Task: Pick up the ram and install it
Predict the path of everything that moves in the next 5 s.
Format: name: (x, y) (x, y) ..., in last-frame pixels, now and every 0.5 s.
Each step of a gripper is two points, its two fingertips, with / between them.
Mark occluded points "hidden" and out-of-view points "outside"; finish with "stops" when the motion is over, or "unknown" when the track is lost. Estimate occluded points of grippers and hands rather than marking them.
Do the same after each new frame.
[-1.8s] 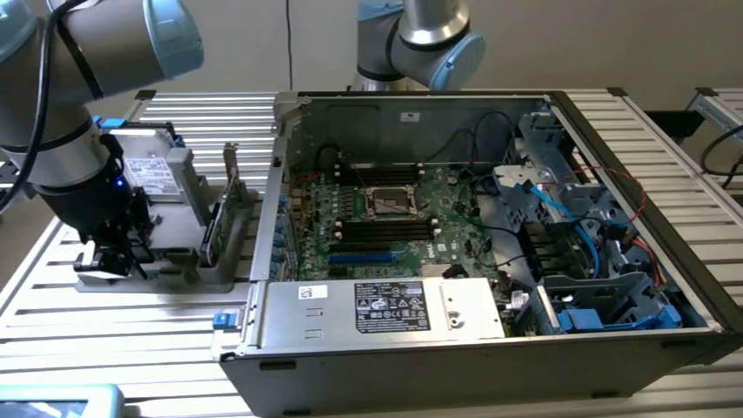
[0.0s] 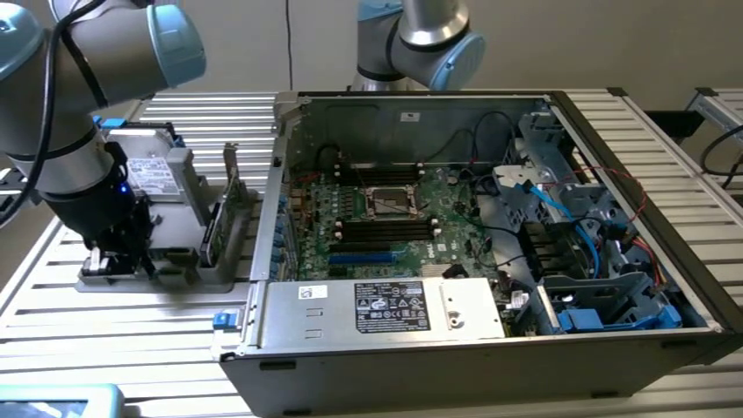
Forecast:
green RAM stick: (137, 278) (134, 273) (128, 267) (121, 259) (115, 252) (108, 243) (102, 235) (99, 227) (99, 218) (98, 208) (99, 197)
gripper: (146, 272)/(144, 279) (142, 271)/(141, 272) (136, 264)/(135, 265) (132, 257)/(131, 259) (128, 250)/(127, 252) (121, 242)/(120, 244) (118, 234)/(117, 236) (118, 227)/(117, 229) (118, 218)/(117, 220) (119, 208)/(117, 210) (121, 197)/(120, 199)

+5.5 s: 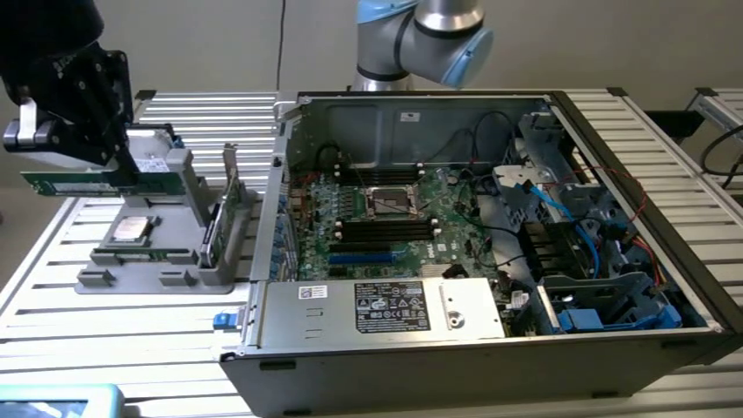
green RAM stick: (103, 183) (117, 168) (136, 159) (162, 157) (190, 158) (218, 159) (246, 161) (274, 164) (302, 168) (329, 172) (354, 175)
gripper: (129, 183)/(128, 186) (141, 166)/(140, 168) (162, 156)/(161, 159) (188, 156)/(187, 158) (215, 155)/(215, 157) (242, 155)/(242, 158) (270, 159)/(270, 161) (298, 163)/(298, 166) (325, 168)/(325, 170) (351, 172)/(351, 174) (376, 175)/(377, 178)

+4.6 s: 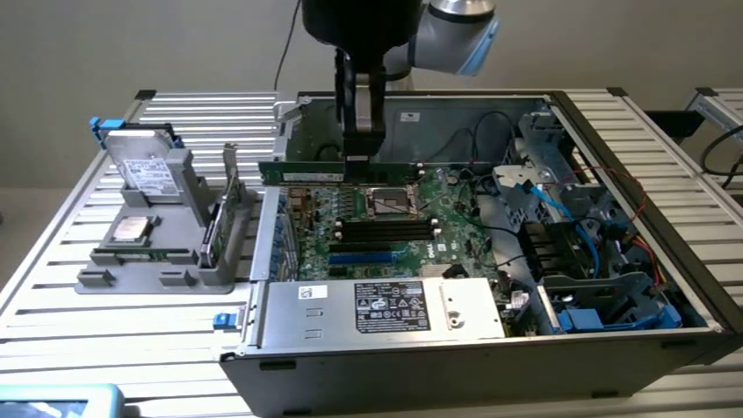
green RAM stick: (334, 173) (358, 175) (371, 172) (377, 164) (380, 162) (383, 160) (385, 159) (387, 156) (388, 153) stops
gripper: (356, 172)/(357, 175) (381, 176)/(382, 178) (398, 171)/(398, 173) (398, 162)/(398, 164) (400, 157)/(400, 158) (402, 154)/(403, 155) (404, 155)/(405, 156) (407, 157)/(407, 159) (408, 153)/(408, 155) (406, 147)/(406, 149) (406, 145)/(406, 147)

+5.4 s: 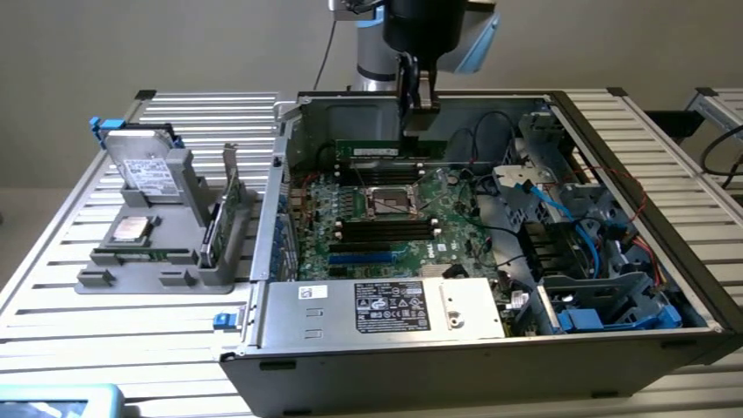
green RAM stick: (391, 150) (391, 151) (392, 152) (392, 154) (393, 156) (393, 158) (393, 162) (392, 166) (392, 169) stops
gripper: (407, 147)/(407, 149) (407, 147)/(407, 149) (406, 149)/(407, 150) (407, 152)/(407, 153) (408, 154)/(409, 155) (408, 155)/(409, 156) (408, 158)/(409, 159) (407, 163)/(407, 165) (406, 168)/(407, 169) stops

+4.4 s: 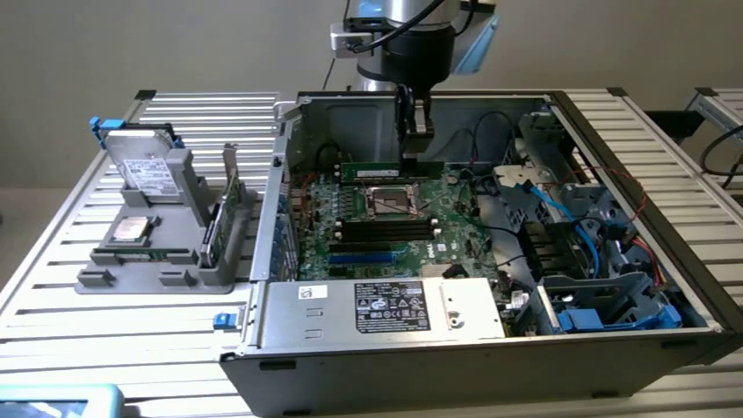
green RAM stick: (392, 171) (392, 172) (392, 174) (392, 175) (392, 176) (391, 178) (391, 183) (390, 189) (390, 192) (390, 195) (390, 199)
gripper: (406, 168)/(407, 170) (406, 169)/(407, 171) (406, 171)/(406, 172) (406, 173)/(406, 174) (405, 174)/(406, 175) (405, 176)/(405, 177) (405, 182)/(405, 183) (404, 188)/(404, 189) (403, 192)/(404, 194) stops

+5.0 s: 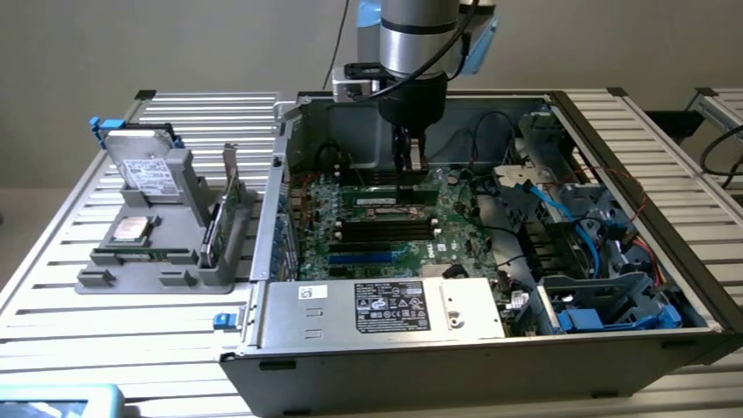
green RAM stick: (390, 199) (389, 203) (389, 206) (389, 209) (389, 211) (389, 213) (389, 214) stops
gripper: (403, 198)/(403, 199) (402, 202)/(403, 203) (402, 204)/(402, 205) (402, 207)/(402, 208) (401, 210)/(402, 211) (401, 211)/(401, 212) (401, 212)/(401, 214) stops

